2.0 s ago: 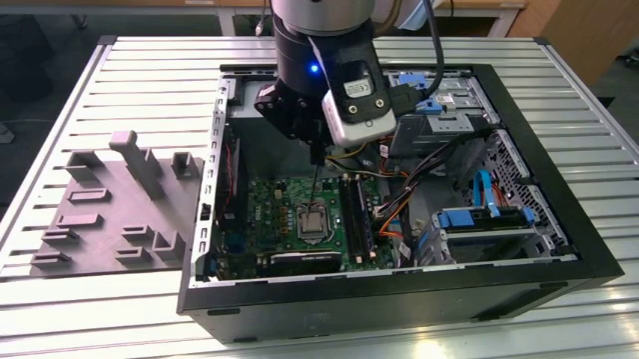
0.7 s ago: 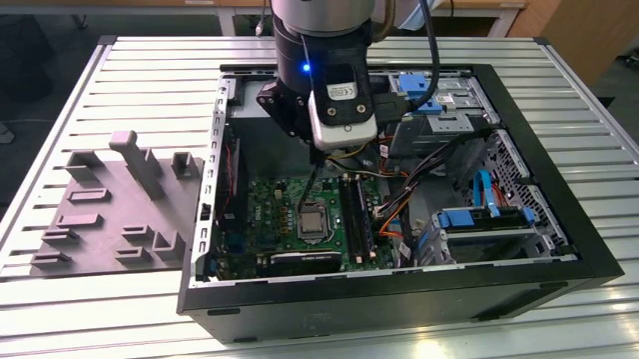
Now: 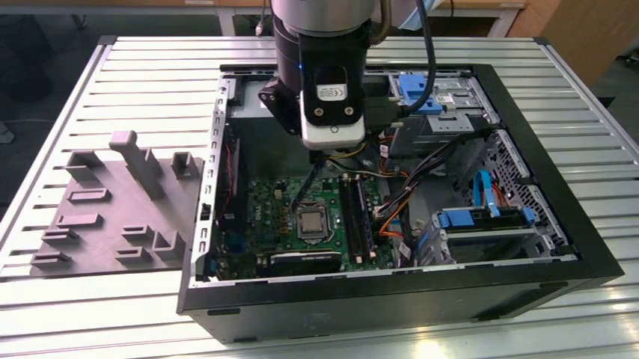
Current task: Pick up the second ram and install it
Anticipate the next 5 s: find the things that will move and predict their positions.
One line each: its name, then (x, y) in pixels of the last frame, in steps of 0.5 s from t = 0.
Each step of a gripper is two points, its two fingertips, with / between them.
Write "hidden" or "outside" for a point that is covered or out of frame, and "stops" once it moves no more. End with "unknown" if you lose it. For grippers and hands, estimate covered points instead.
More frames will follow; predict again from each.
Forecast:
blue RAM stick: (316, 168) (316, 168) (317, 168) (318, 169) (319, 171) (320, 172) (322, 173) (325, 175) (327, 175) (329, 176) (333, 176)
gripper: (322, 166)/(320, 166) (322, 167)/(320, 166) (322, 167)/(320, 166) (322, 167)/(320, 167) (323, 167)/(321, 167) (325, 168)/(323, 168) (327, 169)/(325, 168) (329, 170)/(327, 169) (330, 170)/(328, 169) (332, 169)/(330, 169) (335, 169)/(333, 169)

